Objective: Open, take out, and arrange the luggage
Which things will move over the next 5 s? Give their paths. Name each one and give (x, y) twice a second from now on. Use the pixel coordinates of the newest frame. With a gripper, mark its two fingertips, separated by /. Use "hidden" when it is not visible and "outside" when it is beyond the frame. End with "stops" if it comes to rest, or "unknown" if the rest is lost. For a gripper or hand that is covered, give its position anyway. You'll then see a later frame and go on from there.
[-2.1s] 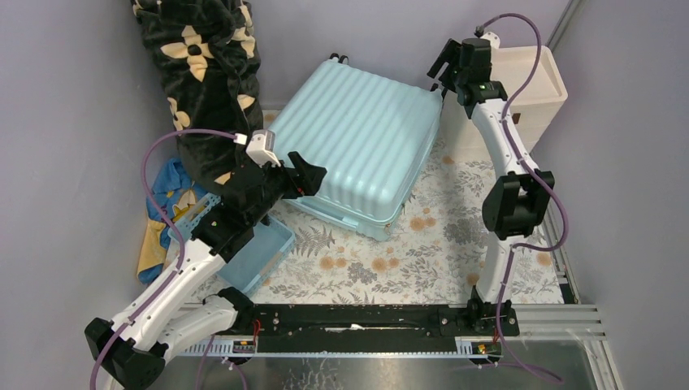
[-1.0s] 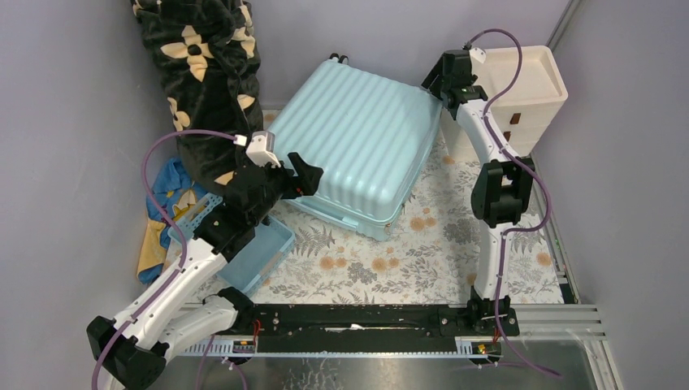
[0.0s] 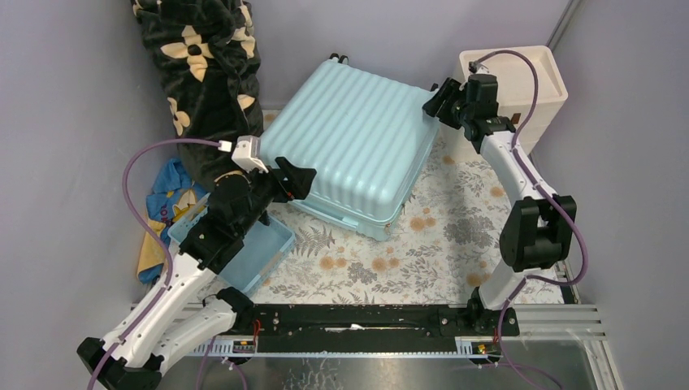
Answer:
black flower-patterned blanket: (207, 88) (207, 88) (207, 88) (207, 88) (207, 88) (215, 92) (218, 94) stops
robot's left gripper: (289, 171)/(315, 170) (308, 168)/(334, 168) (296, 164)/(311, 162) (273, 178)/(278, 176) (265, 169)/(270, 166) (273, 157)/(280, 153) (280, 168)/(297, 168) (339, 252)/(347, 271) (341, 263)/(357, 279) (347, 248)/(360, 254) (353, 238)/(362, 240)
robot's right gripper: (424, 106)/(438, 113) (461, 113)/(482, 110) (439, 131)/(453, 121) (410, 192)/(415, 171) (386, 206)/(389, 198) (406, 205)/(409, 190) (426, 202)/(432, 185) (424, 220)/(432, 194) (424, 224)/(429, 200) stops

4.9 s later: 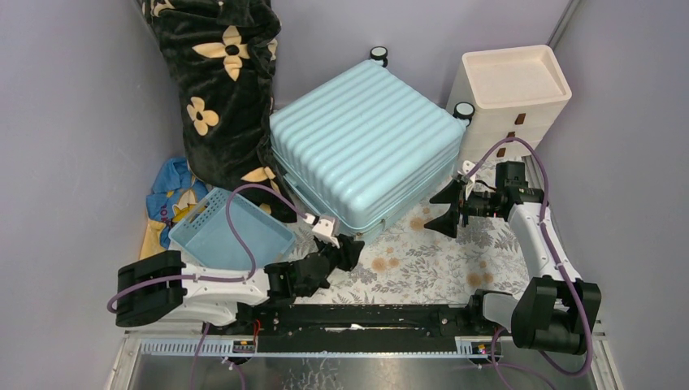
robot's right gripper: (425, 224)/(430, 201) (425, 226)/(429, 203) (425, 227)/(429, 204) (425, 228)/(429, 205) (425, 228)/(428, 207) (424, 230)/(427, 208) (416, 234)/(417, 214) (400, 239)/(402, 222) stops

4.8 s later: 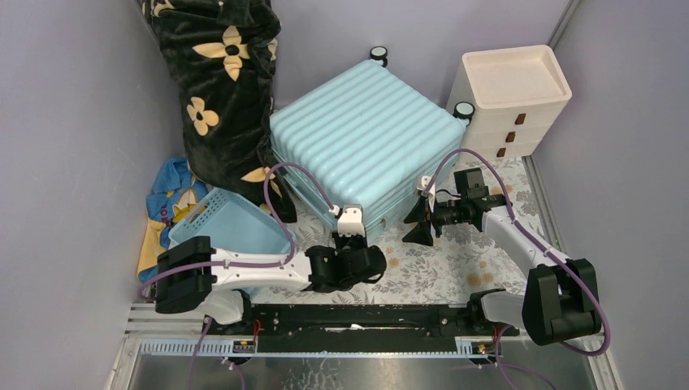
robot's left gripper: (359, 239)/(363, 239) (353, 238)/(359, 239) (348, 237)/(353, 238) (344, 236)/(350, 237) (342, 235)/(348, 236) (340, 234)/(348, 235) (338, 233)/(345, 235) (332, 231)/(337, 232) (323, 226)/(332, 229) (326, 236)/(339, 243) (333, 227)/(342, 233)

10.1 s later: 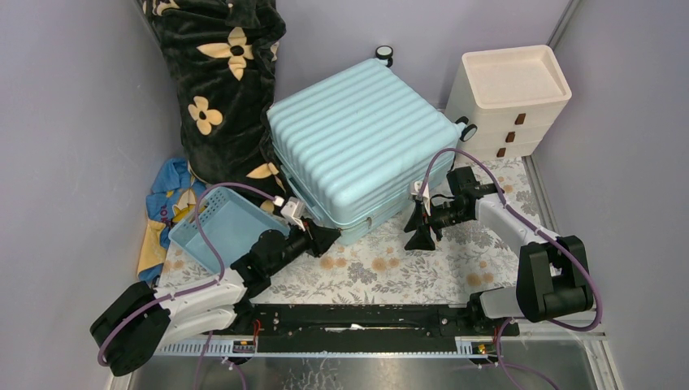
robot's left gripper: (338, 232)/(341, 234) (341, 233)/(344, 235) (337, 233)/(342, 234) (340, 233)/(343, 234) (332, 230)/(334, 230) (325, 228)/(339, 235) (335, 239)/(345, 244) (335, 231)/(341, 233) (340, 235)/(340, 235) stops

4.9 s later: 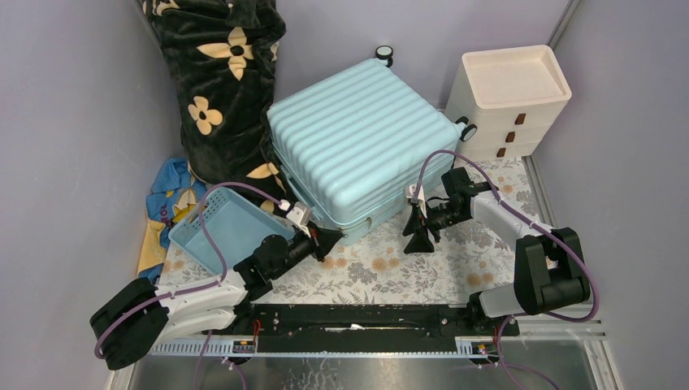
robot's left gripper: (342, 233)/(342, 233) (337, 233)/(337, 233) (336, 231)/(336, 231) (327, 224)/(327, 224) (314, 213)/(314, 213) (311, 208)/(311, 208) (310, 207)/(310, 207) (305, 203)/(305, 203) (295, 191)/(295, 191) (291, 172)/(291, 172) (286, 151)/(286, 151)
robot's right gripper: (404, 251)/(403, 234) (404, 251)/(403, 235) (404, 252)/(403, 235) (404, 252)/(403, 235) (404, 252)/(402, 226) (330, 181)/(334, 147) (302, 175)/(322, 149) (311, 174)/(330, 151) (320, 171)/(339, 149) (330, 168)/(350, 147) (349, 183)/(365, 160)

